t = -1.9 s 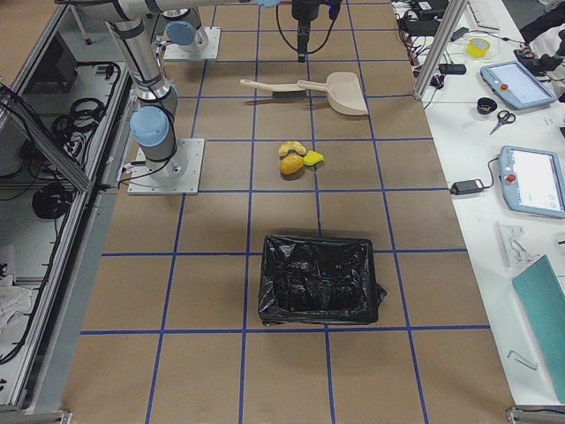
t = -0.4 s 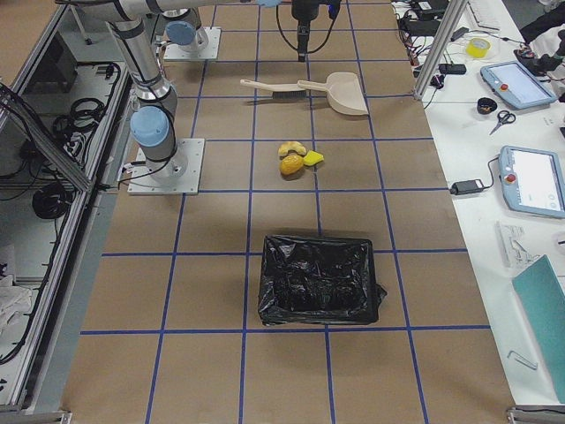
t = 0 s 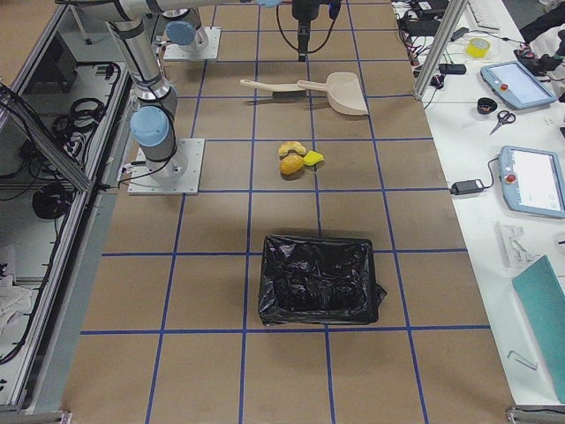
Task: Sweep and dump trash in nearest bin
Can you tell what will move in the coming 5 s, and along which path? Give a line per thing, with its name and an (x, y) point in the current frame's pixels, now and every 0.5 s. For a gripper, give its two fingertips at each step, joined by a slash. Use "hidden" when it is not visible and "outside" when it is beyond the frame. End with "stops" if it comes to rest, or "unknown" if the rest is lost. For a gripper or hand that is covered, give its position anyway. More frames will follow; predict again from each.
robot's left gripper: outside outside outside/(282, 7) (275, 19)/(271, 30) (263, 42)/(259, 54) (254, 58)/(250, 70) (253, 69)/(250, 81) (251, 76)/(248, 89) (250, 80)/(248, 91) (250, 84)/(248, 91) (250, 85)/(249, 89)
robot's right gripper: (303, 44)/(302, 61) (304, 44)/(303, 61) (304, 45)/(303, 62) (313, 66)/(312, 82) (323, 79)/(323, 96) (323, 75)/(323, 91) (313, 76)/(314, 91) (306, 79)/(307, 92) (305, 82)/(306, 91) (307, 82)/(308, 87) (310, 94)/(313, 100)

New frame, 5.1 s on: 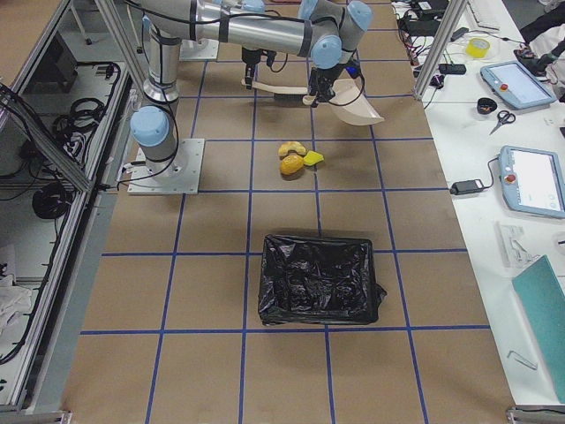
beige dustpan: (350, 102) (328, 127) (306, 152) (294, 172) (294, 187) (294, 197) stops
beige hand brush with black bristles: (277, 90) (281, 91) (286, 92) (287, 99) (284, 113) (281, 124) (278, 132) (276, 138) (278, 145) (284, 156) (279, 159)
orange bread roll: (291, 164) hidden hidden hidden hidden (291, 164) (291, 164) (291, 165) (291, 167) (291, 174) (291, 178)
yellow sponge piece: (313, 158) (313, 158) (313, 158) (313, 158) (313, 158) (313, 158) (313, 158) (313, 159) (316, 162) (319, 169) (318, 172)
robot's left gripper: (251, 84)/(250, 88) (262, 79)/(262, 83) (268, 85)/(269, 89) (264, 103)/(266, 106) (263, 118)/(265, 121) (259, 127)/(261, 130) (252, 135)/(255, 138) (247, 139)/(250, 142) (252, 148)/(254, 152) (259, 157)/(260, 161) (258, 165)/(259, 169)
robot's right gripper: (309, 101)/(313, 107) (303, 139)/(310, 146) (297, 170)/(306, 176) (299, 202)/(309, 206) (290, 218)/(300, 219) (289, 220)/(299, 221) (293, 219)/(303, 220) stops

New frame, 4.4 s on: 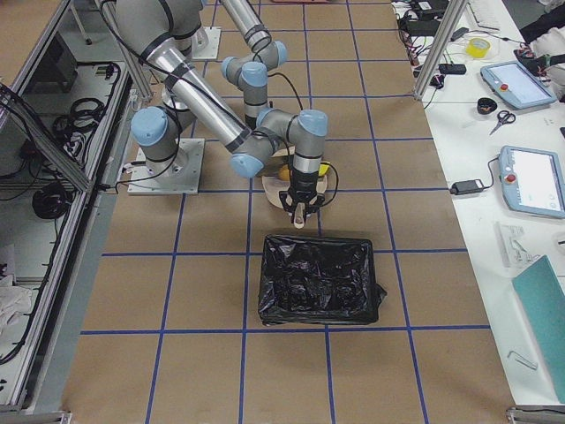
beige dustpan: (296, 194) (295, 194) (295, 194) (295, 194) (298, 196) (302, 197) (310, 196) (322, 206) (326, 227) (329, 248) (326, 265)
beige hand brush with black bristles: (284, 155) (280, 159) (276, 162) (271, 165) (284, 148) (297, 129) (312, 105) (313, 85) (300, 81) (287, 76) (280, 76)
orange bread roll: (290, 173) (291, 178) (291, 182) (291, 187) (294, 188) (297, 189) (304, 189) (316, 199) (317, 220) (318, 242) (314, 258)
yellow sponge piece: (320, 169) (318, 172) (316, 175) (314, 178) (318, 179) (322, 181) (331, 178) (345, 187) hidden hidden hidden
robot's left gripper: (258, 156)/(260, 160) (259, 164)/(260, 168) (249, 168)/(250, 173) (245, 170)/(247, 174) (240, 163)/(240, 168) (256, 137)/(257, 142) (281, 101)/(282, 106) (283, 77)/(283, 82) (270, 69)/(269, 73) (257, 66)/(256, 70) (252, 68)/(251, 72)
robot's right gripper: (293, 222)/(303, 223) (293, 222)/(303, 223) (293, 223)/(303, 223) (293, 222)/(303, 223) (294, 222)/(304, 223) (296, 224)/(306, 225) (304, 228)/(314, 229) (312, 245)/(323, 247) (321, 281)/(333, 283) (321, 300)/(333, 303) (309, 320)/(322, 322)

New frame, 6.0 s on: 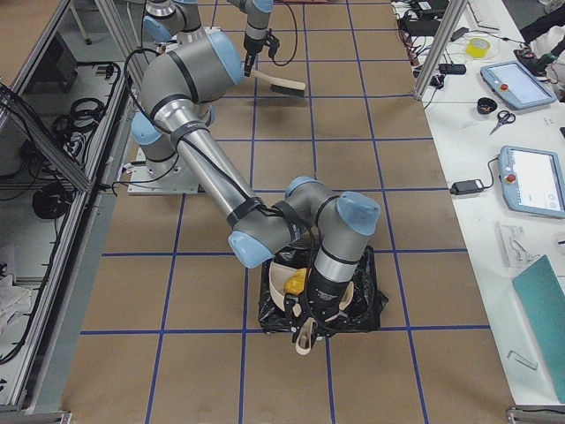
beige dustpan: (310, 295) (309, 294) (310, 293) (328, 287) (346, 276) (369, 220) (385, 169) (379, 138) (378, 106) (365, 95) (352, 86)
orange bread roll: (298, 283) (301, 270) (304, 258) stops
robot's left gripper: (249, 71)/(248, 76) (248, 72)/(247, 76) (248, 73)/(246, 77) (247, 74)/(246, 78) (247, 74)/(246, 79) (248, 72)/(246, 80) (257, 64)/(254, 75) (285, 37)/(284, 49) outside/(307, 3) outside outside
robot's right gripper: (294, 342)/(307, 347) (301, 338)/(314, 342) (301, 338)/(315, 342) (309, 339)/(324, 343) (319, 315)/(335, 320) (335, 244)/(347, 249) (336, 186)/(346, 192) (329, 149)/(335, 156) (330, 110)/(334, 116) (323, 86)/(325, 92) (313, 79)/(314, 85)

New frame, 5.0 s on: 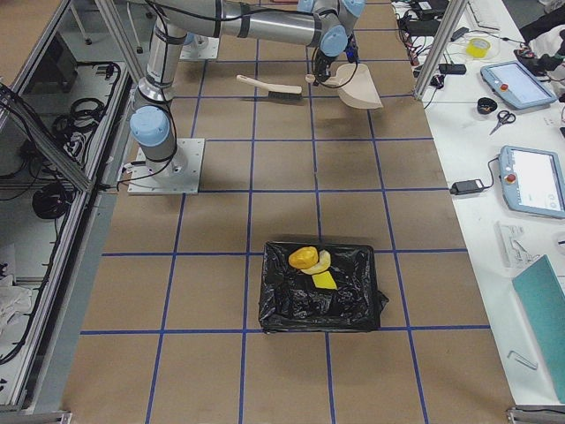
beige dustpan: (352, 86) (347, 87) (343, 88) (339, 90) stops
robot's right gripper: (313, 79)/(314, 85) (304, 77)/(305, 83) (302, 80)/(303, 85) (303, 81)/(305, 86) (303, 82)/(304, 88) (304, 71)/(307, 86) (297, 47)/(299, 63) (279, 33)/(279, 49) (285, 40)/(284, 57) (290, 48)/(289, 66) (290, 49)/(289, 67)

